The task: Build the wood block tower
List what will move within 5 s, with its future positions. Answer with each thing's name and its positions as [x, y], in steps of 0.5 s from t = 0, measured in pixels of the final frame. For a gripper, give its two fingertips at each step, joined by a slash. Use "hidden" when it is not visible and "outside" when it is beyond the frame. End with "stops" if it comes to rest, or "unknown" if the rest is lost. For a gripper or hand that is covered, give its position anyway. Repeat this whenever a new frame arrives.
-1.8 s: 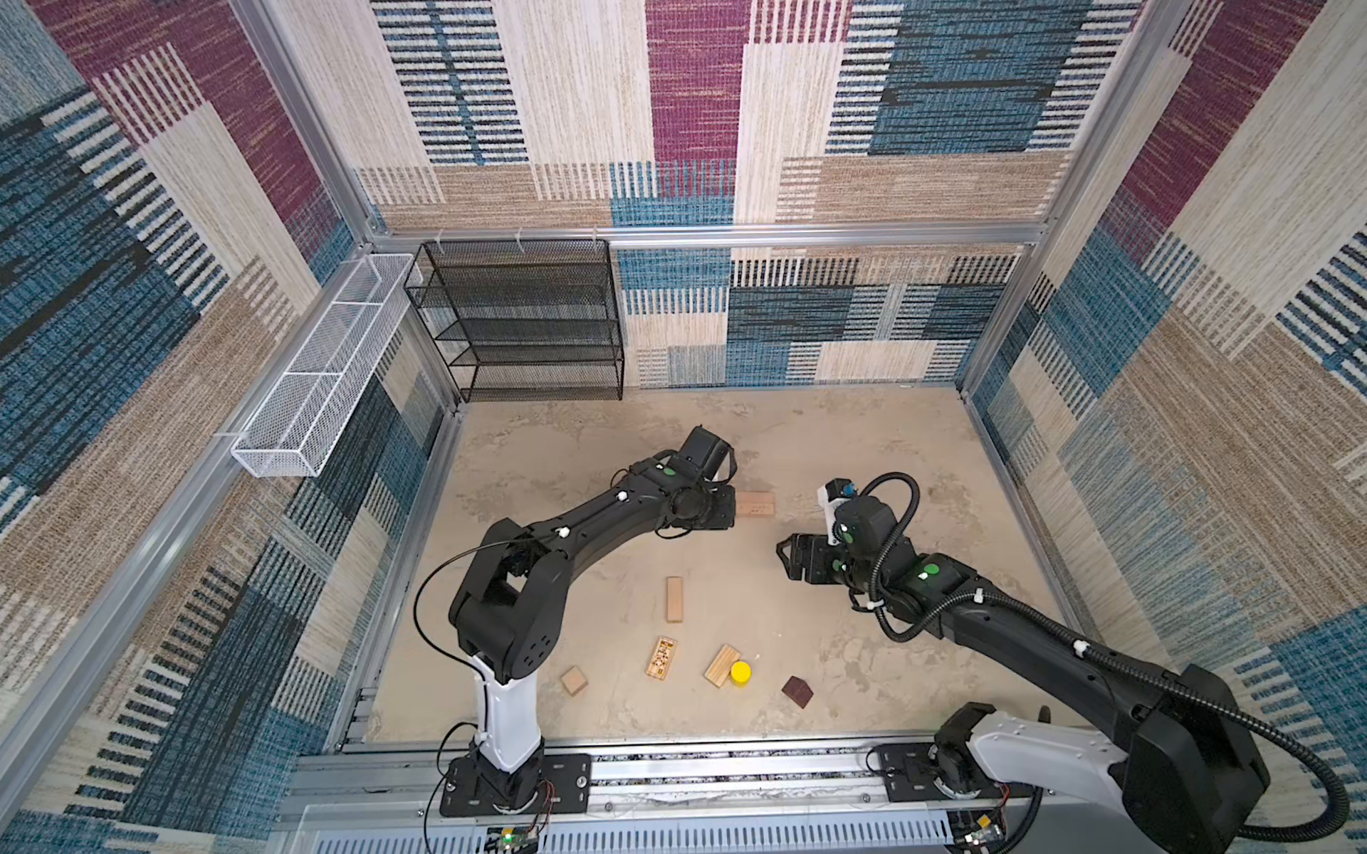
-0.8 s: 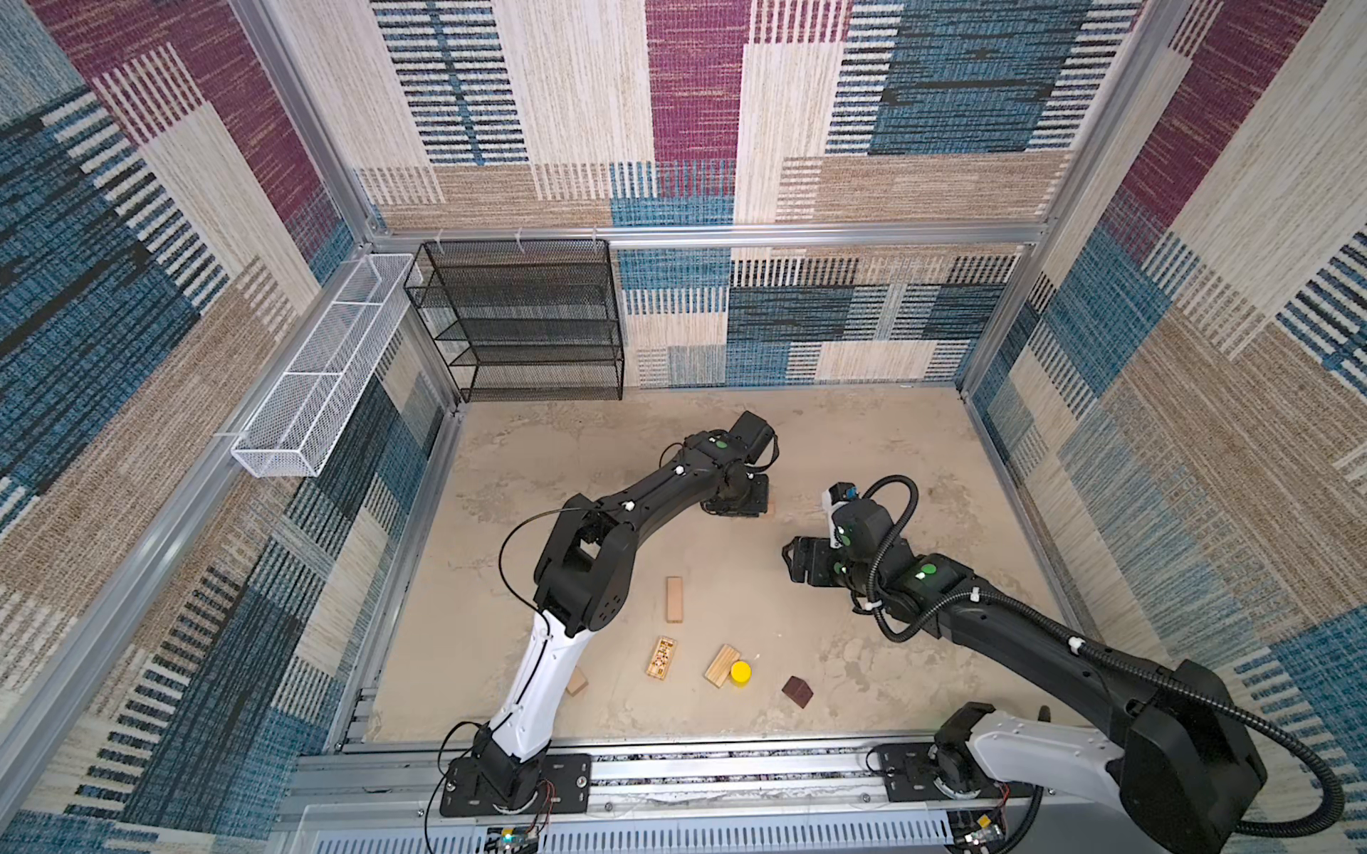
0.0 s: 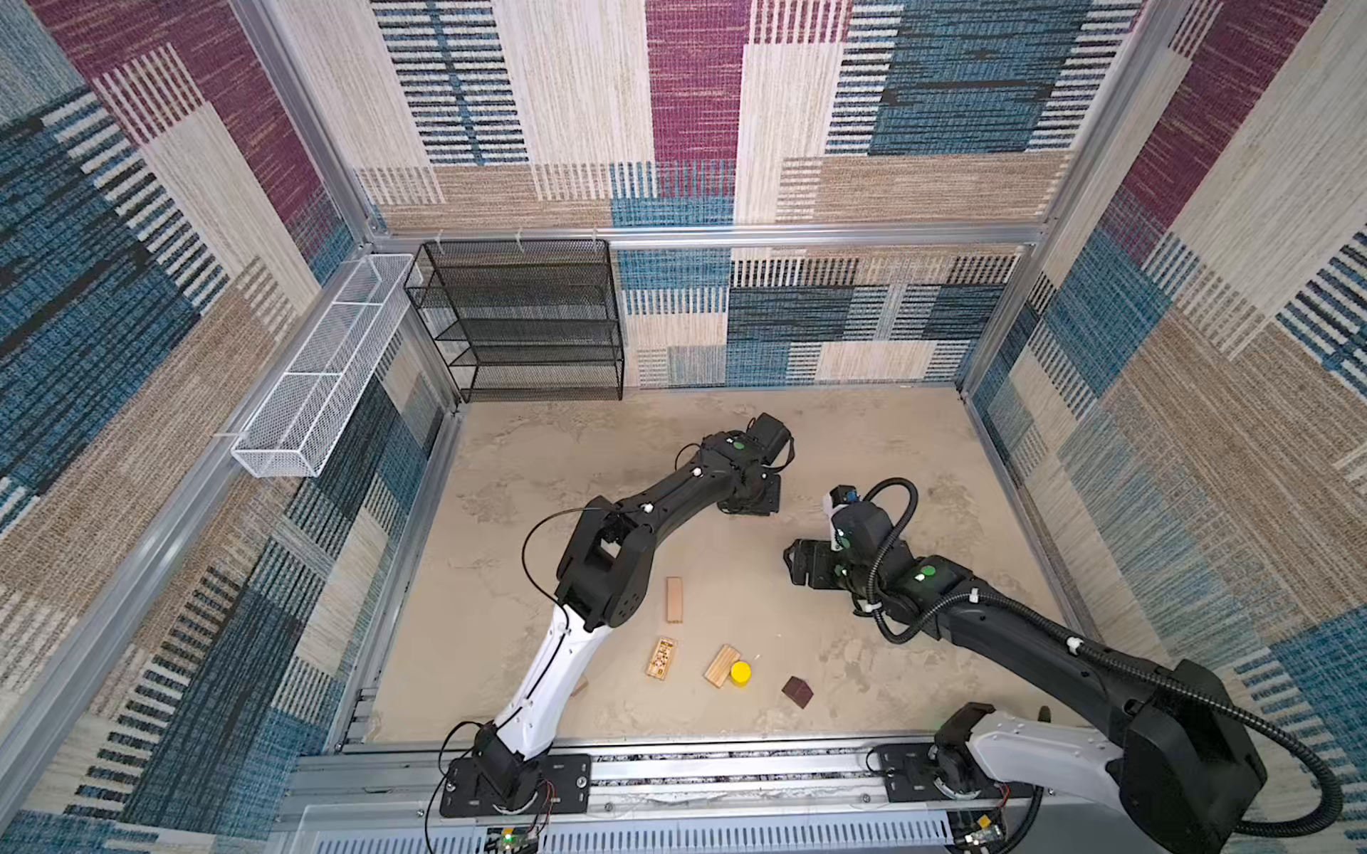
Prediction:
robot's left gripper: [753, 506]/[765, 507] [752, 509]/[764, 510] [751, 507]/[770, 508] [756, 459]/[776, 461] [684, 472]/[704, 483] [669, 472]/[690, 485] stops
robot's right gripper: [786, 555]/[830, 557] [787, 556]/[833, 559] [788, 554]/[837, 556] [794, 538]/[836, 541] [774, 506]/[808, 508] [753, 503]/[787, 508] [742, 494]/[767, 497] [746, 504]/[770, 507] stops

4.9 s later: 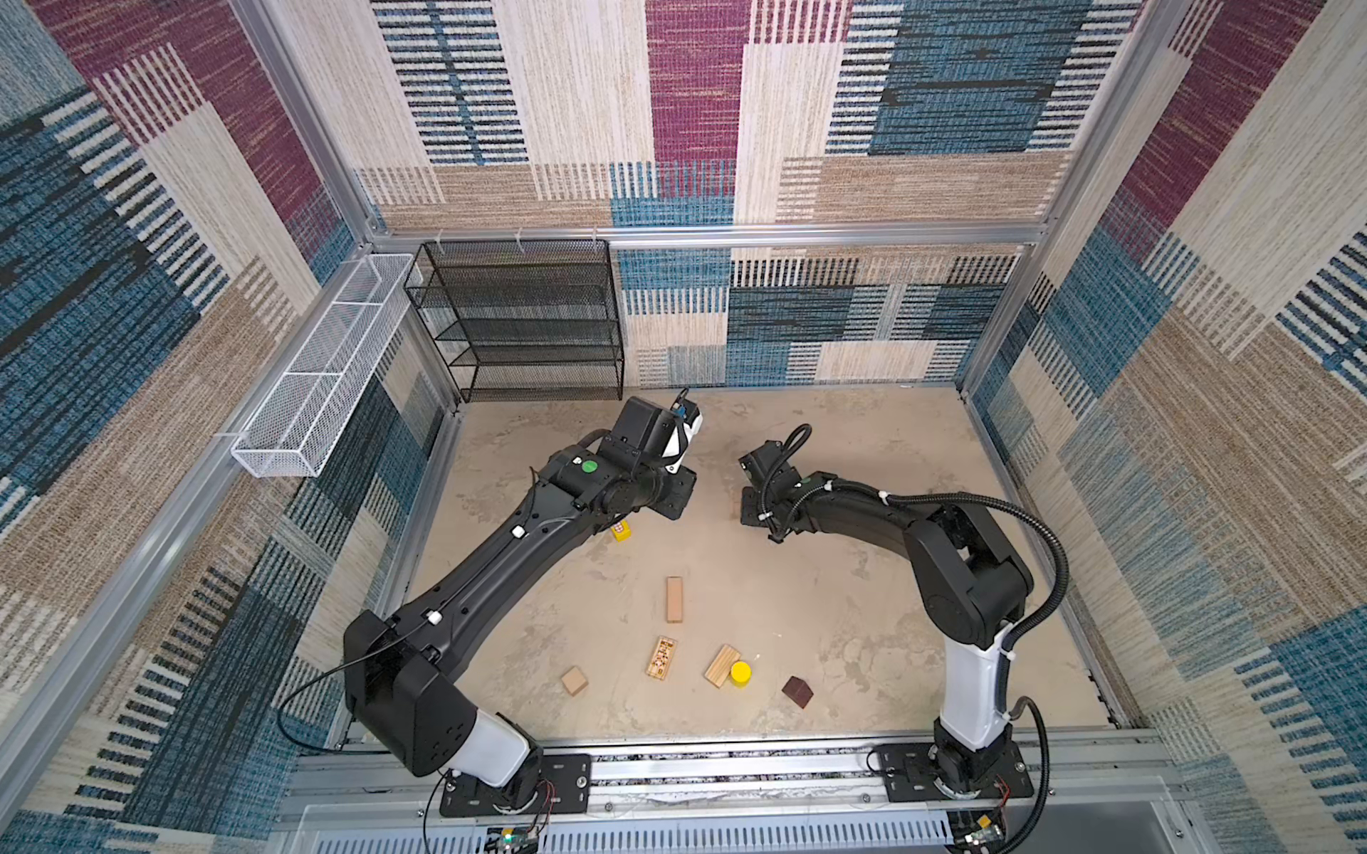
robot's left gripper: [667, 476]/[689, 486] [669, 478]/[691, 488] [669, 478]/[690, 488] [668, 478]/[690, 488] [669, 480]/[691, 490] [668, 479]/[690, 489] [668, 479]/[690, 489] [668, 478]/[689, 487] [654, 528]/[675, 531] [652, 568]/[674, 569] [652, 583]/[683, 586]
robot's right gripper: [752, 508]/[766, 509] [755, 507]/[767, 508] [756, 507]/[767, 508] [755, 508]/[769, 509] [752, 509]/[772, 510] [745, 498]/[777, 501] [751, 501]/[776, 503] [748, 486]/[778, 489] [762, 513]/[792, 512] [756, 528]/[783, 521] [762, 551]/[789, 544]

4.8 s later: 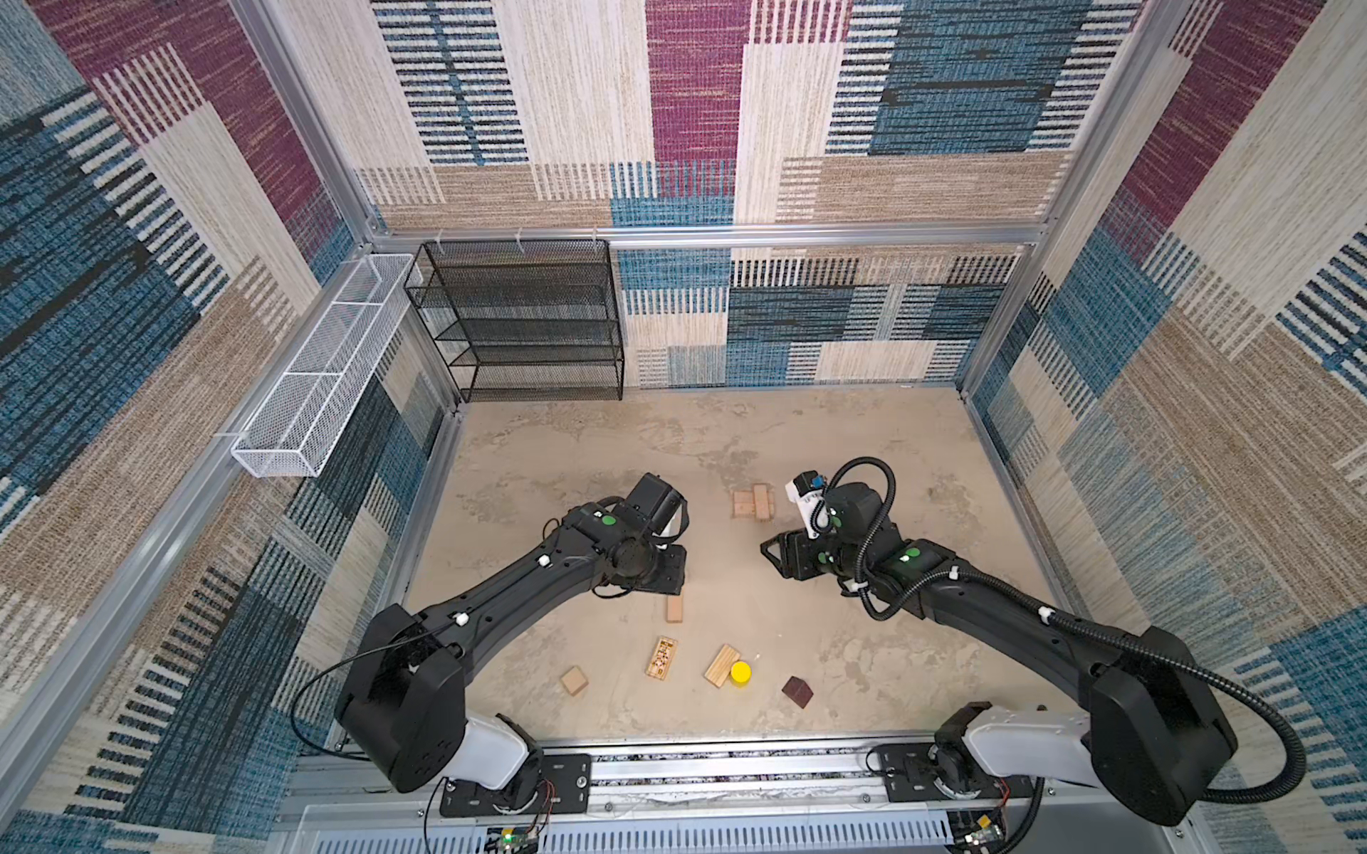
robot's left gripper: [654, 577]/[682, 580] [653, 593]/[680, 597] [659, 602]/[684, 606] stops

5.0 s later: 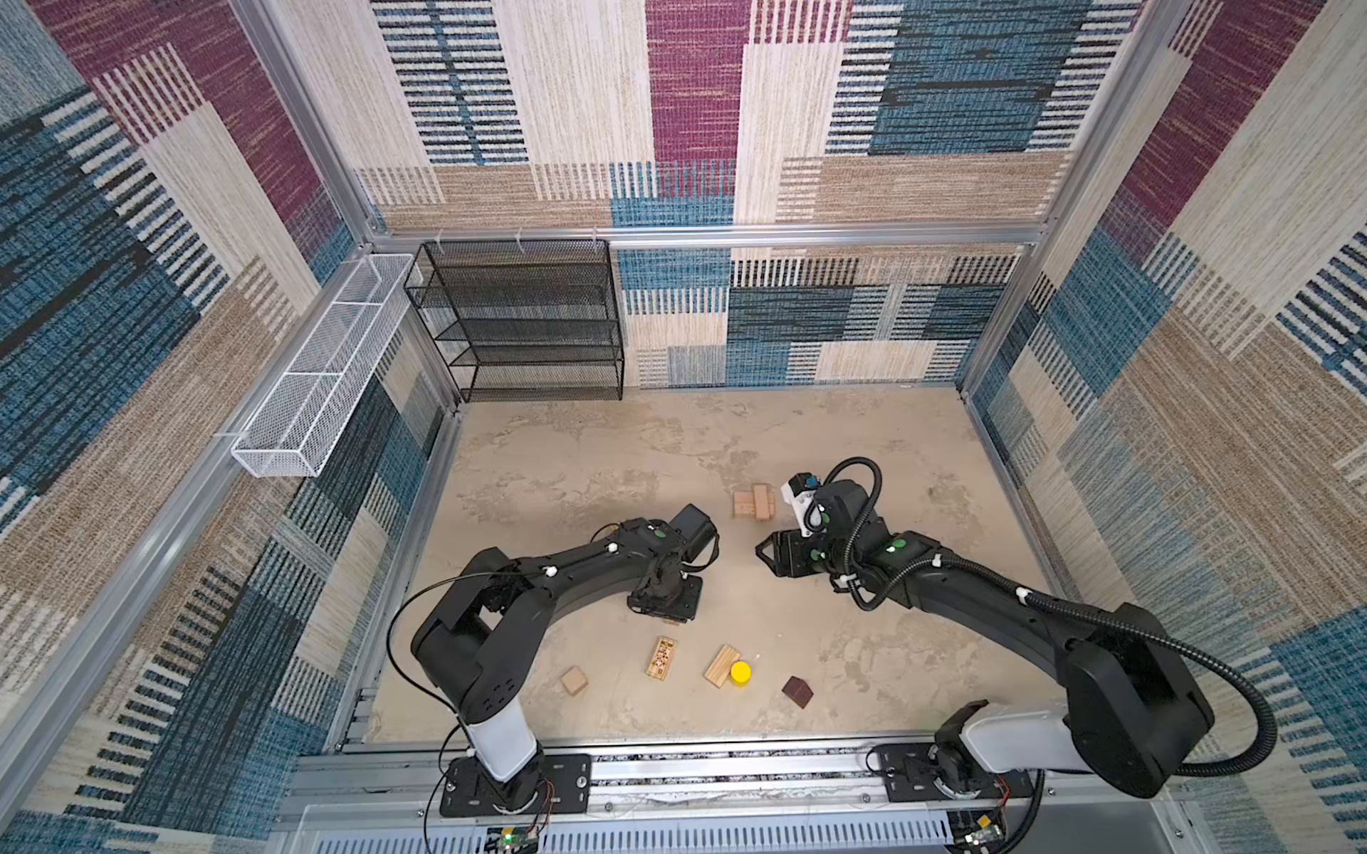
robot's left gripper: [666, 610]/[683, 613] [662, 608]/[678, 612] [662, 608]/[676, 611] [659, 601]/[673, 605] [665, 588]/[680, 592] [671, 572]/[685, 575] [686, 553]/[700, 556] [702, 537]/[716, 539] [705, 530]/[720, 532] [709, 522]/[723, 524] [714, 517]/[728, 519]
robot's right gripper: [757, 551]/[784, 547] [757, 552]/[785, 548] [757, 552]/[785, 547] [752, 536]/[780, 531] [754, 535]/[782, 530] [759, 528]/[789, 523] [767, 522]/[798, 518] [776, 518]/[807, 514] [779, 515]/[811, 511] stops

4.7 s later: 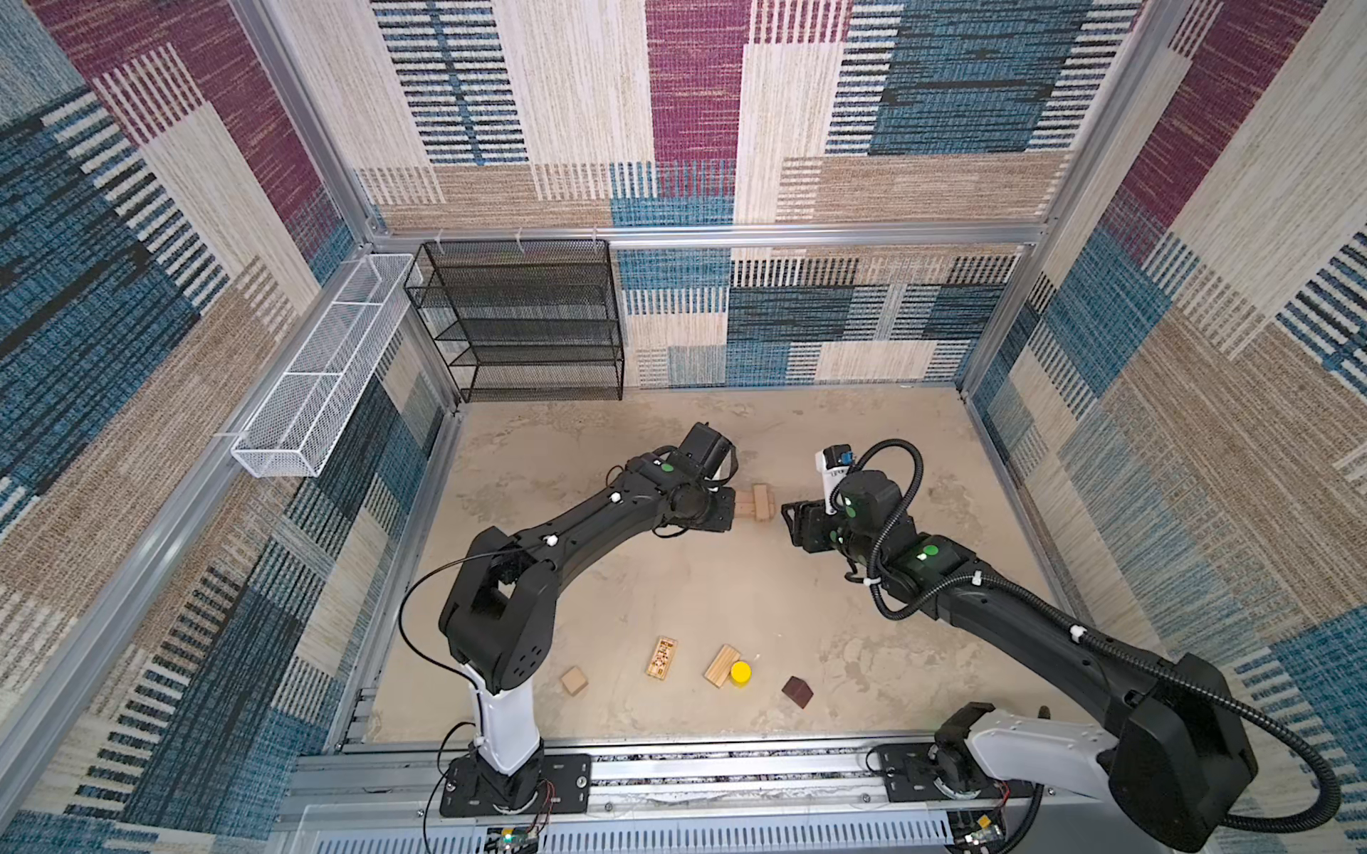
robot's left gripper: [713, 517]/[727, 518] [717, 510]/[731, 511] [713, 497]/[727, 498] [708, 497]/[722, 496] [707, 504]/[721, 503] [708, 504]/[722, 503] [718, 508]/[731, 507] [733, 502]/[746, 501] stops

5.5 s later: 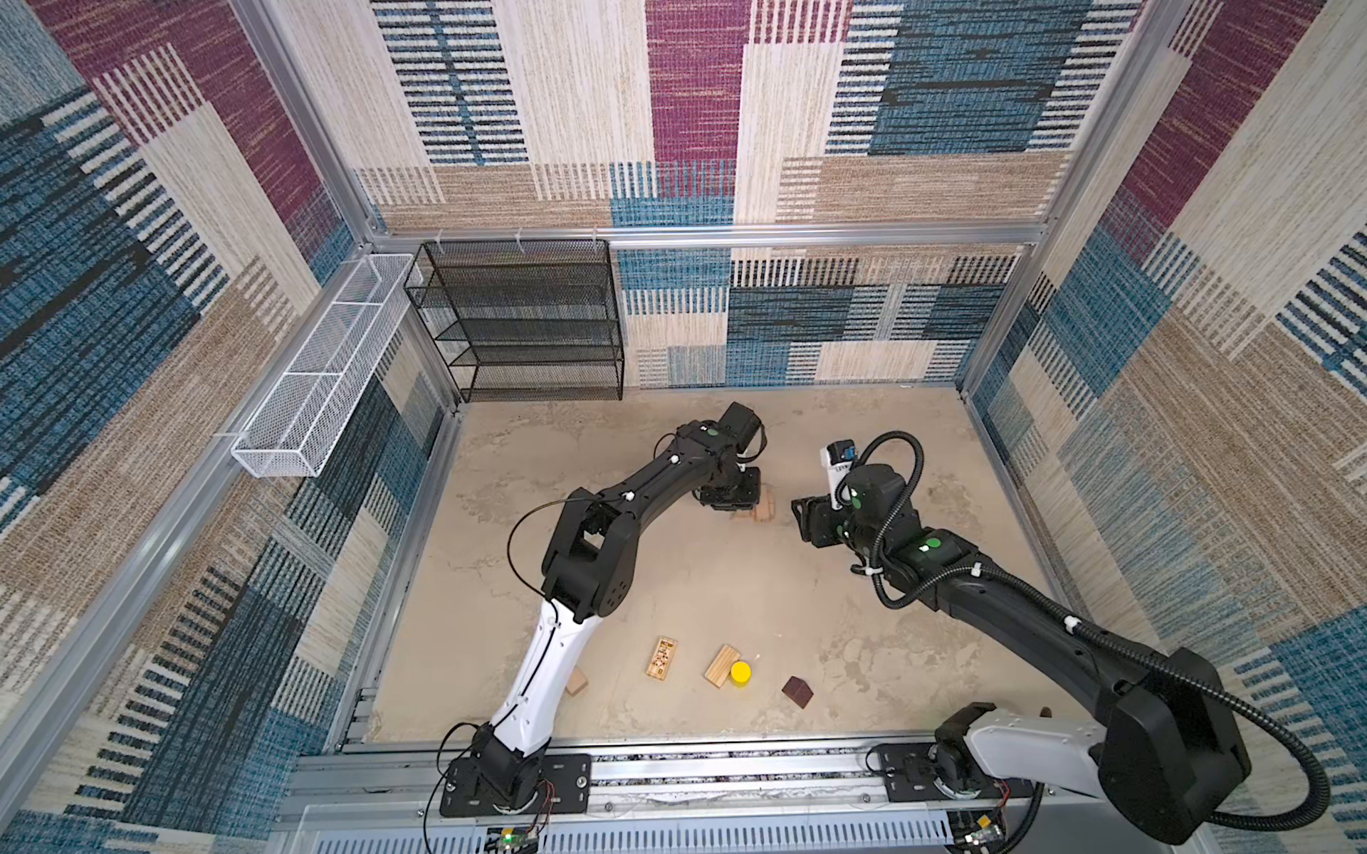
robot's left gripper: [739, 507]/[753, 506] [739, 506]/[754, 505] [742, 485]/[750, 485] [723, 470]/[725, 470] stops
robot's right gripper: [794, 504]/[827, 499] [794, 506]/[827, 501] [789, 504]/[809, 502] [779, 492]/[780, 492] [777, 501]/[778, 501] [773, 498]/[774, 498] [771, 498]/[772, 498] [771, 501]/[772, 501] [769, 500]/[770, 500] stops

